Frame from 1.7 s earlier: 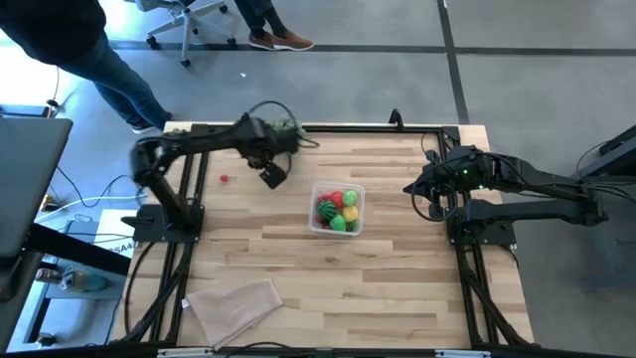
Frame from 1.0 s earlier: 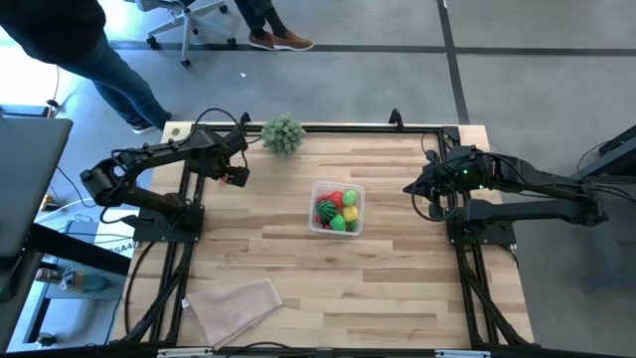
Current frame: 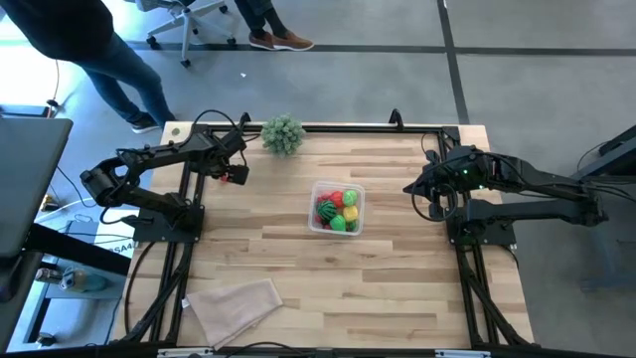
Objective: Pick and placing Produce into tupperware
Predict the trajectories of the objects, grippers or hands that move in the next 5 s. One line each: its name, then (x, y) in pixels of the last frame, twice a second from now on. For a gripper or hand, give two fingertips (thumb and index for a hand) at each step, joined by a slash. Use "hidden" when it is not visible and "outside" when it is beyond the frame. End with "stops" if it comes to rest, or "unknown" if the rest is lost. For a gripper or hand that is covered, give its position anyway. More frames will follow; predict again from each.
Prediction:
small red toy fruit: (224, 178) (224, 178) (225, 180) hidden hidden hidden hidden hidden (282, 171) (302, 176) hidden
robot's left gripper: (215, 174)/(229, 178) (217, 179)/(230, 182) (217, 176)/(231, 180) (220, 177)/(228, 179) (221, 179)/(229, 181) (221, 179)/(229, 180) (222, 179)/(229, 180) (236, 176)/(241, 178) (276, 164)/(277, 167) (302, 173)/(302, 180) (330, 188)/(331, 195)

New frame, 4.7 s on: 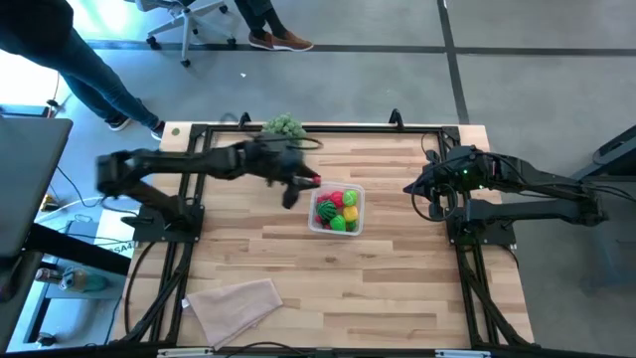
small red toy fruit: (316, 180) hidden hidden hidden hidden (326, 196) stops
robot's left gripper: (318, 177)/(319, 184) (331, 192)/(331, 198) (326, 190)/(327, 197) (325, 189)/(327, 199) (325, 187)/(327, 196) (309, 188)/(308, 195) (272, 184)/(272, 184) (242, 185)/(242, 186) (218, 182)/(218, 183) (225, 174)/(225, 175) (239, 185)/(239, 186)
robot's right gripper: (404, 191)/(404, 191) (404, 191)/(404, 191) (404, 191)/(404, 191) (404, 191)/(404, 191) (404, 191)/(404, 191) (404, 191)/(404, 191) (402, 189)/(402, 189) (401, 189)/(401, 189) (398, 186)/(398, 186) (397, 176)/(397, 176) (395, 182)/(395, 182)

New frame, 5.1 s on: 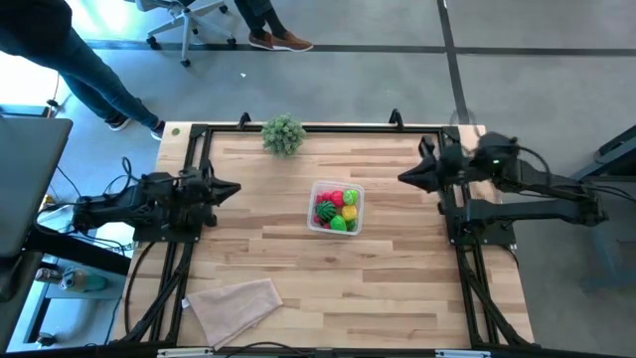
robot's right gripper: (398, 179)/(398, 178) (470, 172)/(470, 172) (464, 186)/(464, 185) (430, 198)/(430, 198) (413, 197)/(413, 197) (398, 193)/(398, 193) stops

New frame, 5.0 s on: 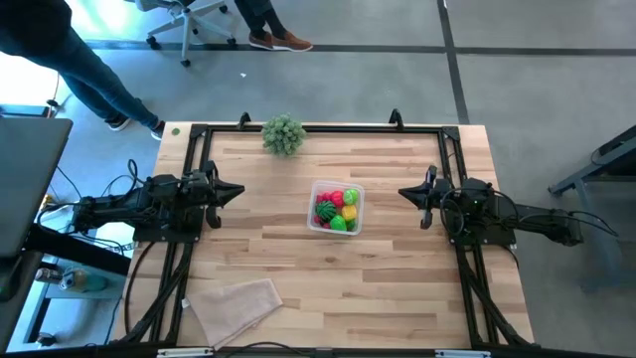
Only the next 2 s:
human hand: outside (3, 310)/(17, 298) (2, 297)/(13, 285) stops

